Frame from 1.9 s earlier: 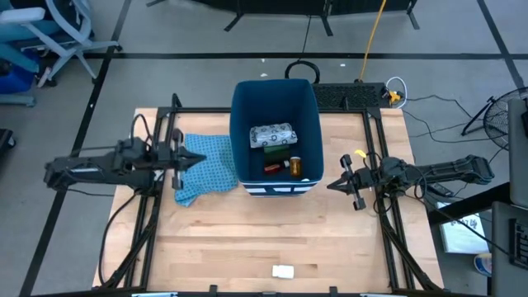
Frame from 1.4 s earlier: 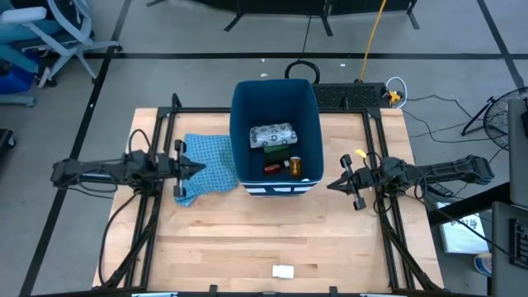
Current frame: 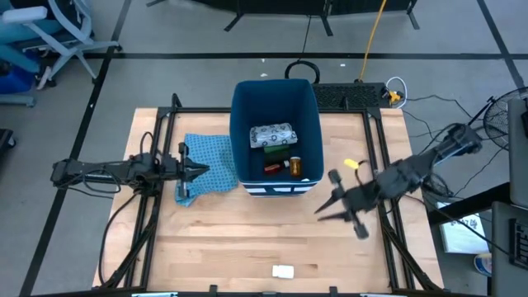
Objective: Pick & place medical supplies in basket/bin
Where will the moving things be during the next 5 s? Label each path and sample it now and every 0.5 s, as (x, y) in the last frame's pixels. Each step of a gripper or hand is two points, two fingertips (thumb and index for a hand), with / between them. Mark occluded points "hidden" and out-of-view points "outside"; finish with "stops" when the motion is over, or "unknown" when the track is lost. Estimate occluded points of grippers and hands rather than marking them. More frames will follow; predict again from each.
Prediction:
small white bottle: (283, 271) (283, 271) (283, 271) (283, 272) (282, 274) (280, 276) (308, 243) (335, 210) (339, 204) (341, 201) (325, 162)
robot's right gripper: (320, 218)/(317, 212) (298, 265)/(293, 251) (286, 271)/(284, 256) (282, 280)/(281, 265) (284, 281)/(283, 267) (281, 281)/(279, 270) (309, 250)/(303, 237) (336, 216)/(331, 205) (342, 205)/(339, 194) (337, 209)/(334, 198) (332, 171)/(333, 158)

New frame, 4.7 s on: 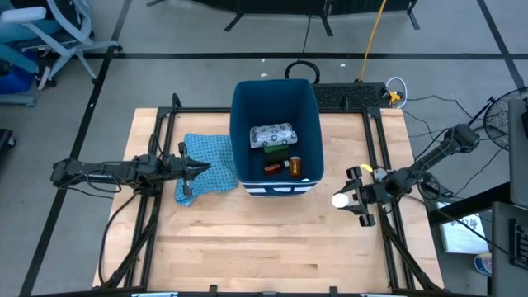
small white bottle: (342, 200) (314, 137) (288, 104) (274, 119) (268, 131) (263, 135) (260, 136) (258, 137) (257, 133) (257, 128) (257, 124)
human hand: outside outside outside (299, 295)/(300, 287) (300, 294)/(300, 286) outside outside (285, 295)/(283, 288) outside outside outside
robot's right gripper: (339, 205)/(336, 194) (327, 136)/(330, 124) (284, 102)/(285, 92) (273, 123)/(272, 114) (282, 138)/(281, 131) (272, 131)/(271, 123) (270, 146)/(269, 139) (269, 145)/(268, 136) (268, 130)/(269, 116) (285, 107)/(287, 93) (320, 133)/(320, 133)

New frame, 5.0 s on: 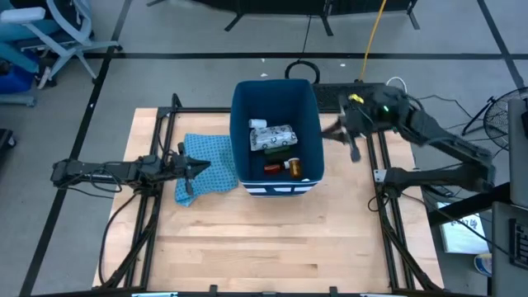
robot's right gripper: (320, 133)/(320, 133) (336, 160)/(336, 160) (349, 165)/(349, 165) (339, 170)/(339, 170) (333, 174)/(333, 174) (335, 184)/(335, 184) (335, 175)/(335, 175) stops

